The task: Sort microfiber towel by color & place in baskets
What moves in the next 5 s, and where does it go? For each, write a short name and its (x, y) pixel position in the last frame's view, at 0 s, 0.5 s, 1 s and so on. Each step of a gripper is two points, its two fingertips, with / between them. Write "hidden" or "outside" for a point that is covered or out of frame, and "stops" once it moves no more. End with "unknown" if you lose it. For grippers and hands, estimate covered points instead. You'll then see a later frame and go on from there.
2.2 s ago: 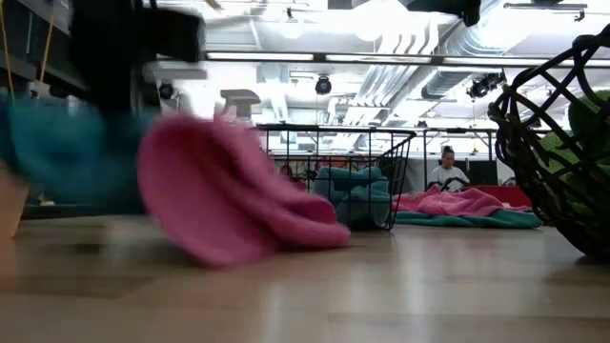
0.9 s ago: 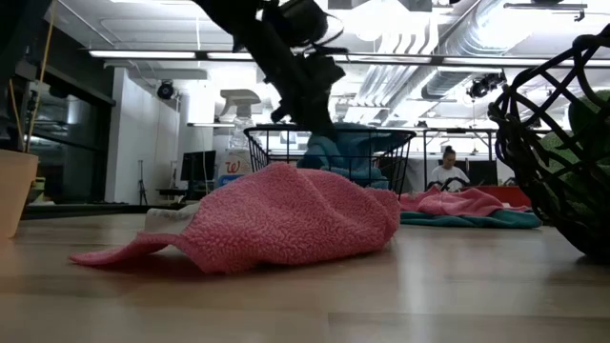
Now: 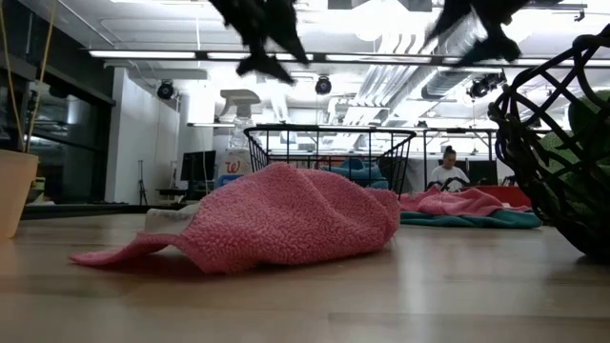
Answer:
teal towel: (467, 218) (467, 218) (466, 215) (465, 212) (464, 209) (437, 118) (409, 53) (374, 92) (340, 130) (322, 160) (319, 170)
pink towel: (455, 202) (455, 202) (452, 199) (450, 196) (448, 193) (471, 202) (489, 209) stops
robot's left gripper: (292, 84)/(305, 67) (262, 30)/(275, 8) (257, 32)/(269, 10) (257, 31)/(269, 8) (257, 31)/(269, 9) (257, 31)/(269, 11) outside outside outside outside (251, 2)/outside
robot's right gripper: (423, 44)/(443, 70) (466, 158)/(488, 160) (496, 207)/(523, 207) (501, 227)/(520, 223) (505, 192)/(506, 192) (467, 33)/(467, 33) outside (353, 61)/(353, 61) (313, 98)/(318, 103) (317, 50)/(330, 79) (415, 22)/(405, 69)

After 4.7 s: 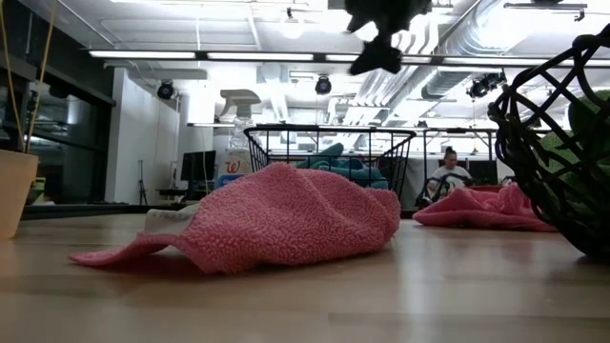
pink towel: (489, 209) (489, 209) (489, 209) (489, 209) (489, 209) (489, 209) (489, 209) (489, 209) (489, 209) (489, 214) (474, 188)
robot's left gripper: outside (253, 40)/(237, 6) (296, 149)/(271, 144) (254, 237)/(253, 237) outside outside outside outside (41, 7)/outside (133, 9)/outside outside
robot's right gripper: (344, 33)/(349, 71) (430, 11)/(420, 63) outside/(449, 50) outside/(473, 9) outside outside outside (446, 26)/(475, 52) (469, 146)/(504, 148) (468, 212)/(508, 218) (492, 202)/(495, 202)

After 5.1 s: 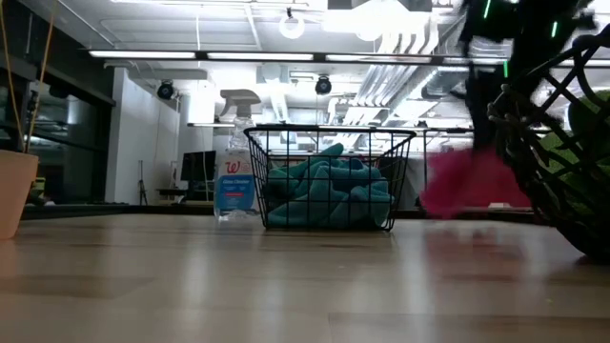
pink towel: (471, 181) (383, 2) hidden hidden hidden hidden hidden hidden hidden hidden hidden
robot's right gripper: (475, 168)/(475, 168) outside outside outside outside outside outside outside outside outside outside

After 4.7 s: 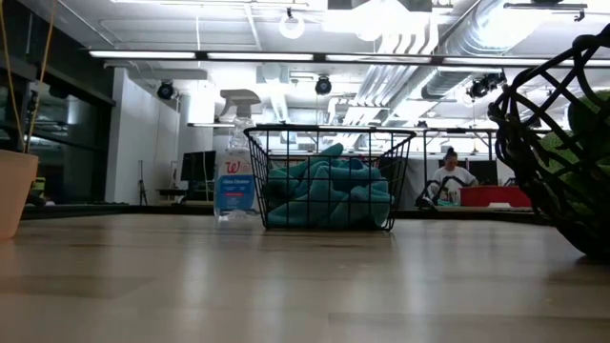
robot's left gripper: outside (2, 3)/outside (168, 22)/(168, 21) (155, 67)/(155, 67) (155, 79)/(155, 79) stops
robot's right gripper: outside outside outside outside outside (415, 38)/(415, 38) (457, 49)/(457, 49) (482, 40)/(482, 40) (470, 79)/(470, 79) (470, 97)/(470, 97) (470, 97)/(470, 97)

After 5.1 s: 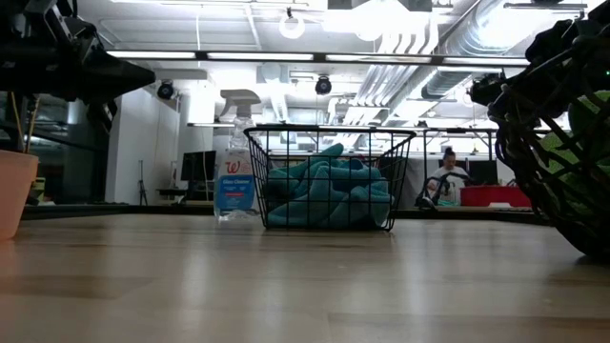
robot's left gripper: (154, 78)/(154, 78) (152, 77)/(152, 77) (130, 68)/(130, 68) (125, 73)/(125, 73) stops

